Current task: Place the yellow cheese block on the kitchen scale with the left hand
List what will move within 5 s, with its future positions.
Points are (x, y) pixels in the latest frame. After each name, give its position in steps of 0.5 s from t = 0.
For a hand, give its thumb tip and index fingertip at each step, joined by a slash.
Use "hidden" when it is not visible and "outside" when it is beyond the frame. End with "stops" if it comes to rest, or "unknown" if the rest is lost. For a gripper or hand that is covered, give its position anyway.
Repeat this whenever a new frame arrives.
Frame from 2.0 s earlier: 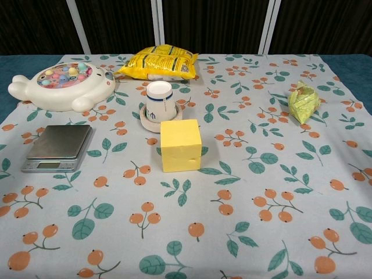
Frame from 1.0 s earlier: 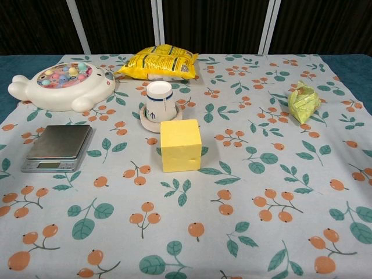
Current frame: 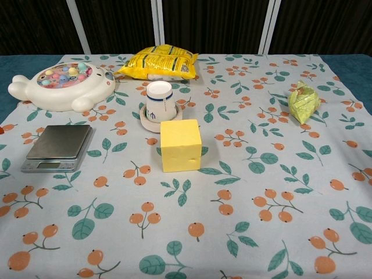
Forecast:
left robot hand: (0, 163)/(3, 132) (0, 174)/(16, 153) (0, 177)/(18, 159) (0, 178)/(21, 160) (0, 178)/(24, 161) (0, 179)/(28, 164) (0, 180)/(29, 165) (0, 181)/(30, 165) (0, 166)/(27, 138) (25, 135)/(66, 64) (105, 138)/(136, 77)

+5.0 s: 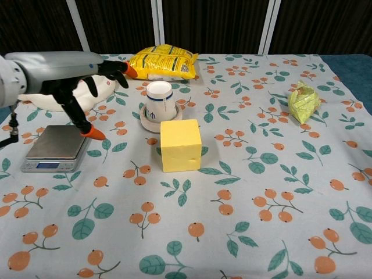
yellow cheese block: (181, 145) (181, 145) (181, 145) (183, 143) (180, 129) (125, 100) (52, 98) (44, 117) (49, 123) (45, 125) (42, 125)
left robot hand: (105, 138)/(136, 77) (137, 151)/(167, 95) (158, 157)/(184, 109) (170, 154)/(192, 117) (166, 140)/(189, 103) (107, 113)/(136, 70) (31, 111)/(64, 70) (24, 127)/(56, 91) (30, 132)/(61, 98) (27, 134)/(59, 99) (24, 135)/(57, 99)

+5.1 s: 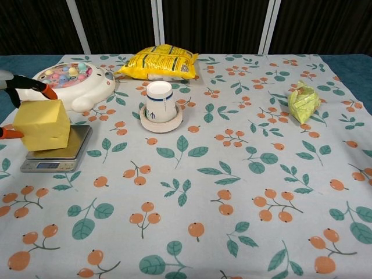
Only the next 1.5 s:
left robot hand: (23, 135)/(56, 99) (23, 131)/(58, 91) outside outside

